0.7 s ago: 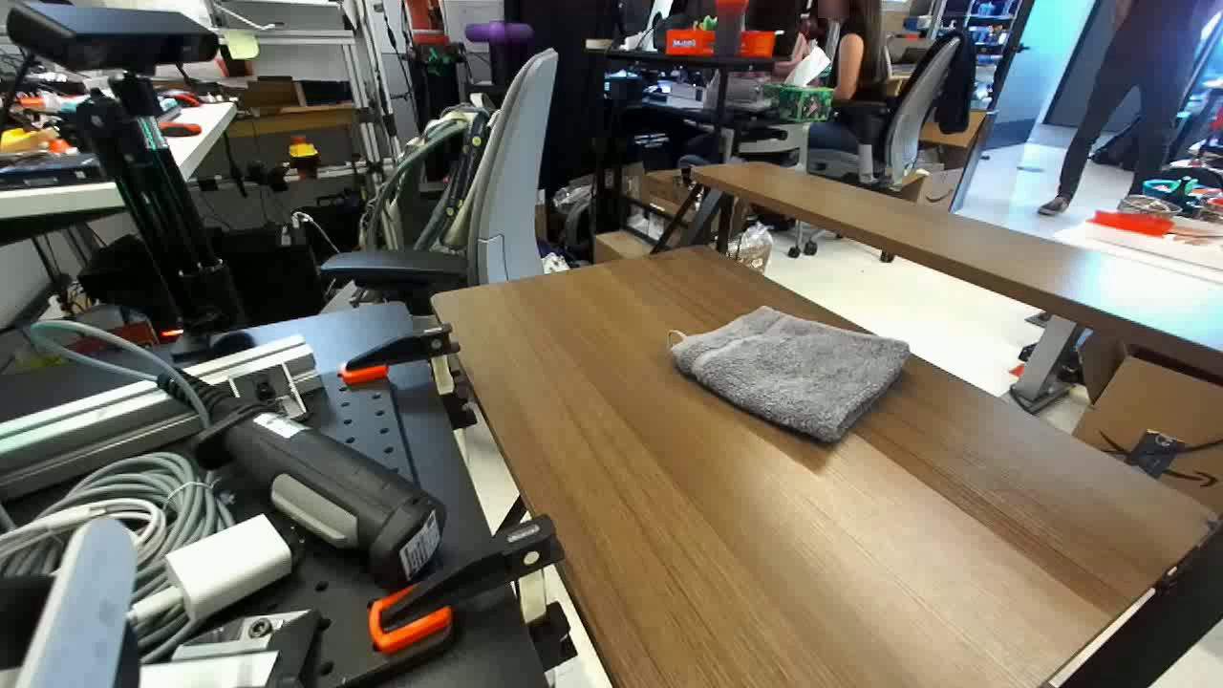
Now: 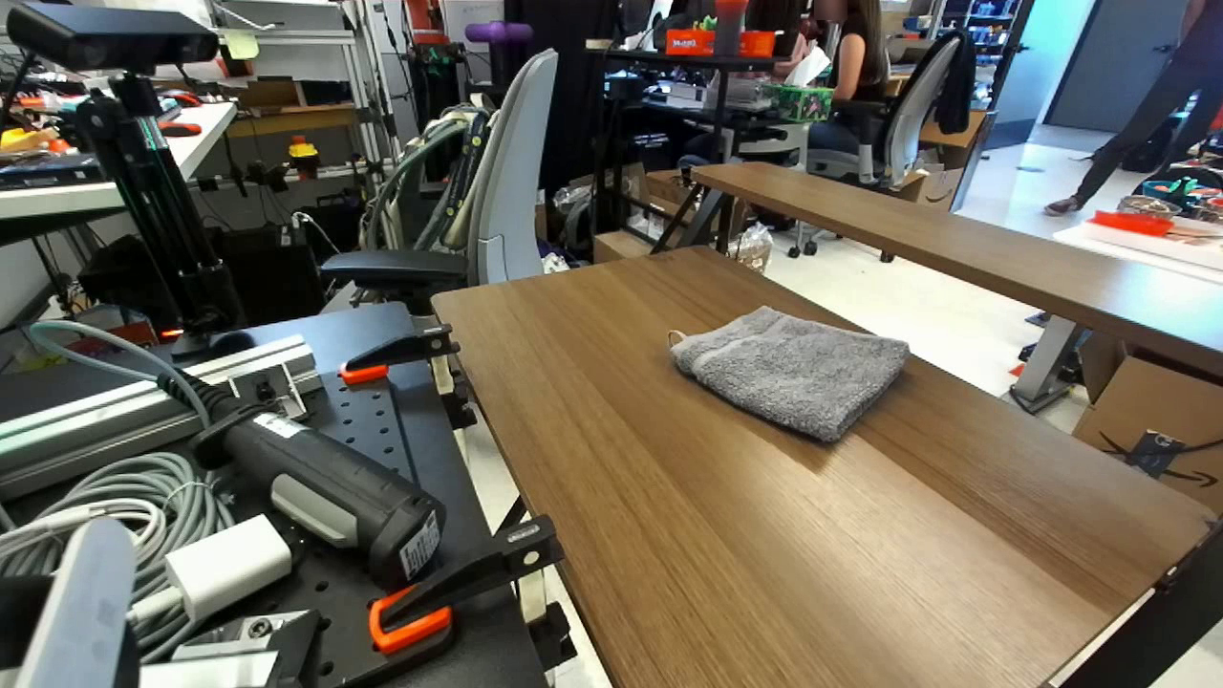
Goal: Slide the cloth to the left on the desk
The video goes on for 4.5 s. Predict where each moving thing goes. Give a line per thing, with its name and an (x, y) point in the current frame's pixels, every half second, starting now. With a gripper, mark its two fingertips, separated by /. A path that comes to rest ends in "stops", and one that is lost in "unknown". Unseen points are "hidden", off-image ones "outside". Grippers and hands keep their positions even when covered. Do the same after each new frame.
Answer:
gray folded cloth: (795, 371) (795, 371) (795, 371) (795, 371) (795, 371) (782, 370) (764, 369) (678, 347) (596, 321) (582, 305)
gripper: outside (475, 122)/(511, 116) (628, 228)/(658, 213) (736, 302)/(756, 276) (793, 348)/(812, 313) (790, 383)/(813, 347) (755, 385)/(779, 350) (672, 362)/(695, 331) (599, 347)/(619, 320) (573, 314)/(593, 289)

